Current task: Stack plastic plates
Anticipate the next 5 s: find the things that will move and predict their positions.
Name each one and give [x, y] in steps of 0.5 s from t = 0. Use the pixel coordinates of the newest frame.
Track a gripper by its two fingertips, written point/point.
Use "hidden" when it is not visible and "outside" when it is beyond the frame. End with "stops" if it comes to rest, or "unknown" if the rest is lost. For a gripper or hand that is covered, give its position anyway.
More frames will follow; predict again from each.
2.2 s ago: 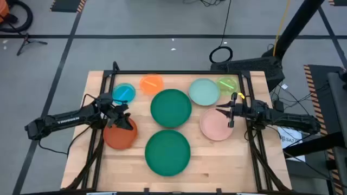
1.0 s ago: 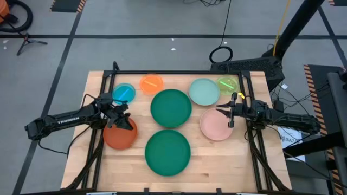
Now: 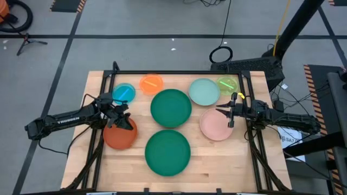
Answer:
robot's left gripper: [133, 129]/[132, 130] [133, 129]/[132, 130] [133, 129]/[132, 130] [133, 129]/[132, 130] [133, 129]/[132, 130] [133, 129]/[132, 130] [132, 130]/[131, 130] [133, 129]/[131, 130] [133, 129]/[131, 130] [135, 127]/[134, 128] [136, 100]/[135, 102]
robot's right gripper: [216, 109]/[216, 107] [216, 109]/[216, 107] [216, 109]/[216, 107] [216, 109]/[216, 107] [216, 109]/[216, 107] [216, 109]/[216, 107] [216, 108]/[216, 105] [217, 106]/[217, 104] [213, 109]/[213, 107] [205, 109]/[205, 108] [198, 112]/[198, 111]

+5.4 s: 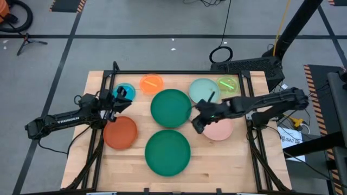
large dark green plate: [168, 153] [168, 153] [168, 153] [168, 153] [168, 153] [168, 153] [168, 153] [166, 152] [167, 138] [171, 117] [172, 105]
robot's right gripper: [192, 122]/[193, 120] [189, 136]/[190, 135] [185, 140]/[186, 139] [184, 137]/[185, 136] [183, 136]/[188, 132] [182, 139]/[187, 134] [181, 139]/[184, 136] [183, 140]/[183, 139] [184, 109]/[184, 109] [188, 93]/[188, 93] [188, 92]/[188, 92]

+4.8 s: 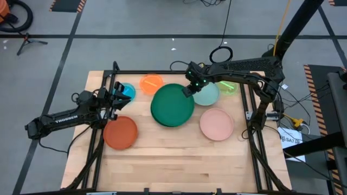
pale mint plate: [204, 92] [204, 92] [204, 92] [204, 92] [204, 92] [204, 92] [204, 91] [205, 90] [202, 91] [185, 92] [178, 98]
robot's left gripper: [131, 98]/[130, 100] [131, 98]/[130, 100] [133, 101]/[132, 103] [136, 95]/[135, 97] [134, 82]/[135, 84] [135, 78]/[136, 80] stops
robot's right gripper: [188, 92]/[188, 92] [186, 92]/[188, 91] [187, 95]/[189, 91] [198, 110]/[199, 105] [201, 106]/[202, 102] [200, 105]/[202, 100] [200, 105]/[202, 101] [200, 104]/[202, 101] [199, 100]/[199, 99] [184, 102]/[184, 102] [177, 113]/[177, 111]

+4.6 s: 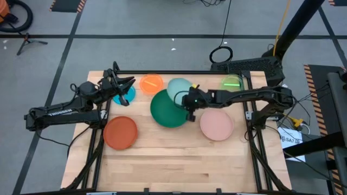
pale mint plate: [181, 92] [177, 100] [173, 105] stops
small translucent lime plate: [232, 84] [232, 84] [232, 84] [232, 84] [232, 85] [230, 86] [224, 88] [222, 88] stops
robot's right gripper: [181, 105]/[181, 105] [176, 113]/[176, 111] [190, 93]/[192, 89] [224, 86]/[224, 85] [223, 86]/[223, 86] [220, 87]/[220, 87] [205, 87]/[205, 87] [214, 107]/[215, 106] [222, 112]/[226, 107] [222, 113]/[225, 108] [219, 111]/[222, 108]

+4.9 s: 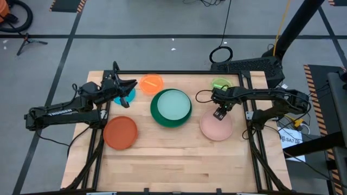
pink plate: [217, 124] [213, 121] [204, 112] [182, 101] [175, 105] stops
robot's left gripper: [136, 80]/[137, 82] [137, 81]/[138, 83] [142, 100]/[142, 102] [142, 105]/[142, 107] [142, 107]/[142, 109] [144, 120]/[145, 121] [141, 129]/[142, 130] [132, 135]/[134, 136] [134, 140]/[136, 141] [133, 140]/[134, 141] [132, 138]/[137, 141]
robot's right gripper: [220, 112]/[222, 108] [224, 111]/[224, 110] [216, 99]/[216, 99] [194, 90]/[194, 90] [189, 90]/[190, 89] [189, 89]/[190, 87] [193, 86]/[195, 83] [194, 90]/[195, 87] stops

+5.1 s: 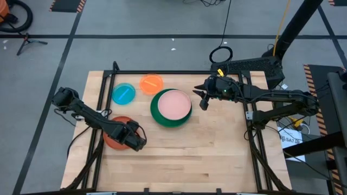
terracotta red plate: [120, 133] [120, 133] [121, 133] [134, 124] [159, 112] [173, 106] [177, 105] stops
robot's left gripper: [132, 137]/[137, 140] [132, 137]/[137, 140] [135, 140]/[136, 141] [139, 136]/[139, 137] [160, 128]/[160, 128] [169, 119]/[169, 119] [171, 116]/[170, 117] [169, 116]/[169, 118] [167, 114]/[165, 120] [160, 108]/[158, 115] [151, 101]/[152, 108]
robot's right gripper: [194, 90]/[195, 87] [194, 90]/[195, 87] [194, 90]/[195, 87] [194, 91]/[195, 88] [194, 91]/[196, 88] [196, 93]/[198, 90] [197, 94]/[198, 91] [197, 94]/[198, 91] [197, 94]/[198, 91] [198, 96]/[199, 93] [200, 96]/[202, 94]

